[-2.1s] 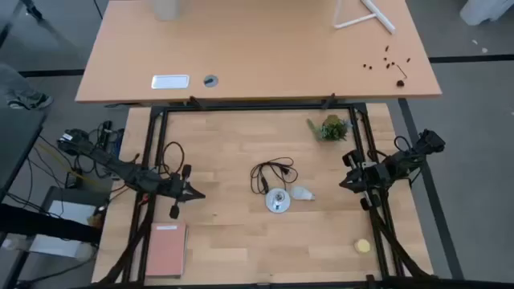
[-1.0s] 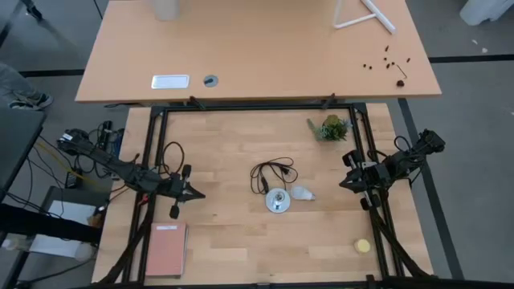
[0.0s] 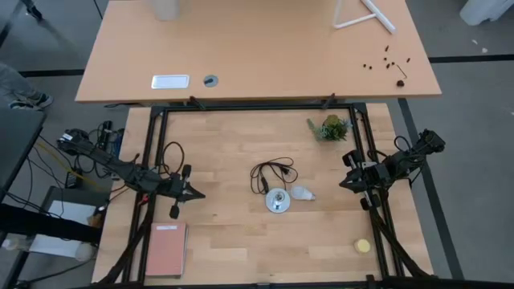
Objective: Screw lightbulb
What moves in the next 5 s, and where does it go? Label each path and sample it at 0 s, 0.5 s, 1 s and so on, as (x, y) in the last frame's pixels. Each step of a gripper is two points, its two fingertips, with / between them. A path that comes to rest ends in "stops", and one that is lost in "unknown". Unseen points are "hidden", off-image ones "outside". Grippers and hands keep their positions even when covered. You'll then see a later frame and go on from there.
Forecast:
white lightbulb: (302, 193) (302, 193) (302, 193) (302, 193) (302, 193) (302, 193) (304, 194) (306, 195) (309, 195) (314, 192) (318, 189)
robot's left gripper: (205, 197)/(205, 197) (205, 197)/(205, 197) (203, 192)/(203, 192) (208, 172)/(208, 172) (232, 175)/(234, 182) (237, 173)/(239, 179) (238, 177)/(240, 183) (239, 181)/(240, 187) (239, 183)/(240, 189) (240, 183)/(241, 189) (252, 190)/(253, 196)
robot's right gripper: (340, 184)/(340, 184) (340, 184)/(340, 184) (346, 180)/(346, 180) (339, 168)/(339, 168) (315, 170)/(315, 170) (310, 192)/(310, 188) (311, 201)/(313, 188) (314, 195)/(316, 182) (320, 190)/(324, 177) (313, 179)/(316, 166) (314, 181)/(320, 170)

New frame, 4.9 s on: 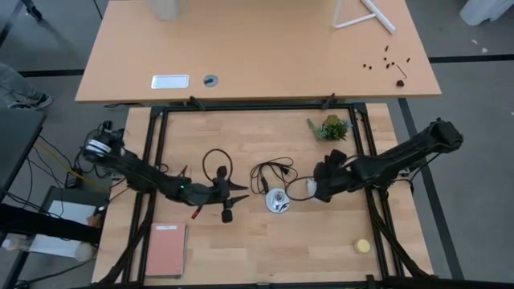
robot's left gripper: (249, 188)/(250, 194) (262, 194)/(263, 205) (273, 191)/(274, 204) (276, 192)/(276, 205) (281, 191)/(281, 204) (280, 186)/(281, 195) stops
robot's right gripper: (315, 180)/(320, 168) (314, 188)/(320, 178) (315, 189)/(322, 179) (316, 187)/(323, 177) (310, 193)/(316, 183) (304, 197)/(311, 188) (305, 196)/(314, 188) (307, 198)/(319, 188) (308, 195)/(321, 185) (310, 193)/(319, 185) (312, 193)/(321, 184)

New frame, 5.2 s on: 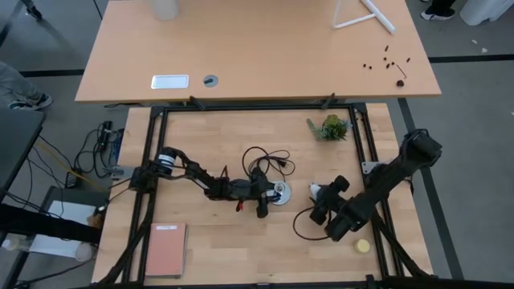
white lightbulb: (317, 192) (307, 195) (285, 201) (275, 204) (275, 208) (275, 212) (275, 214) (275, 215) (275, 215) (275, 213) hidden
white round lamp socket with black cord: (279, 192) (278, 202) (277, 204) (276, 206) (275, 210) (275, 213) (275, 216) (275, 218) (275, 217) (275, 214) (276, 211)
robot's left gripper: (279, 188)/(281, 197) (281, 197)/(281, 206) (281, 198)/(281, 207) (281, 200)/(280, 210) (280, 210)/(278, 219) (281, 210)/(278, 219) (280, 209)/(278, 218) (280, 211)/(277, 220) (280, 210)/(277, 219) (280, 209)/(278, 218) (281, 204)/(279, 213)
robot's right gripper: (311, 197)/(318, 187) (299, 205)/(303, 191) (284, 207)/(284, 193) (279, 212)/(279, 199) (279, 214)/(276, 201) (283, 219)/(278, 206) (281, 219)/(276, 206) (282, 222)/(278, 209) (277, 223)/(273, 210) (278, 222)/(274, 208) (275, 217)/(278, 204)

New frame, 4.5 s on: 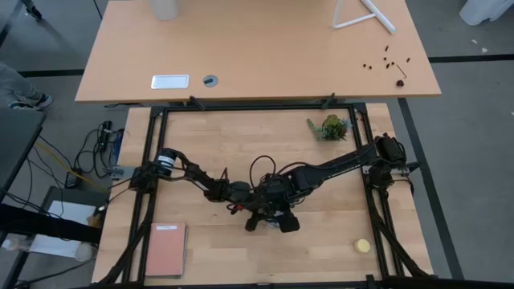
white lightbulb: (275, 213) hidden hidden hidden hidden hidden hidden hidden hidden (275, 195) (275, 195)
white round lamp socket with black cord: (275, 214) (276, 210) (276, 208) (276, 207) (277, 205) (277, 203) (277, 201) stops
robot's left gripper: (280, 209)/(278, 218) (281, 204)/(279, 213) (281, 201)/(280, 211) (281, 199)/(281, 208) (281, 197)/(281, 206) (281, 197)/(281, 206) (281, 196)/(281, 206) stops
robot's right gripper: (278, 221)/(275, 208) (274, 217)/(278, 204) (274, 213)/(283, 204) (272, 207)/(284, 203) (271, 203)/(284, 203) (269, 203)/(282, 201) (266, 202)/(283, 199) (268, 200)/(285, 195) (274, 195)/(290, 189) (277, 189)/(291, 179) (280, 186)/(292, 173)

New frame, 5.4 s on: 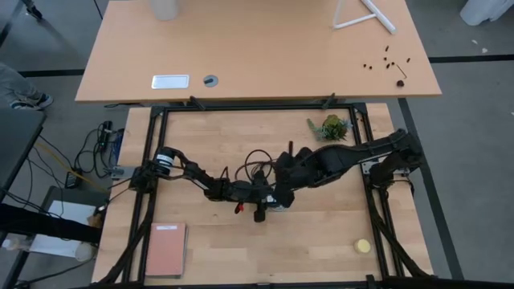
robot's right gripper: (277, 187)/(287, 171) (273, 191)/(279, 171) (288, 202)/(281, 182) (296, 205)/(282, 186) (295, 200)/(278, 186) (289, 203)/(272, 192) (288, 206)/(271, 196) (285, 204)/(272, 194) (284, 204)/(273, 196) (283, 206)/(275, 195) (279, 205)/(279, 192)

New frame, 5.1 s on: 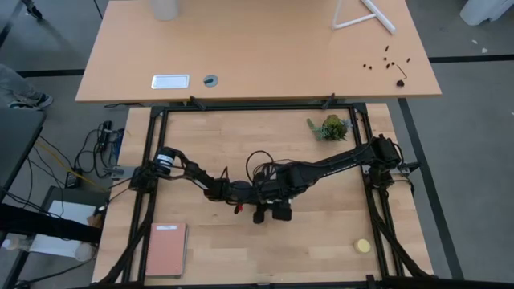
robot's right gripper: (278, 205)/(280, 191) (274, 201)/(282, 191) (270, 196)/(281, 189) (268, 197)/(280, 188) (267, 198)/(282, 185) (273, 190)/(284, 174) (283, 196)/(278, 175) (290, 197)/(283, 176) (286, 196)/(277, 177) (280, 199)/(271, 181) (281, 201)/(269, 185)

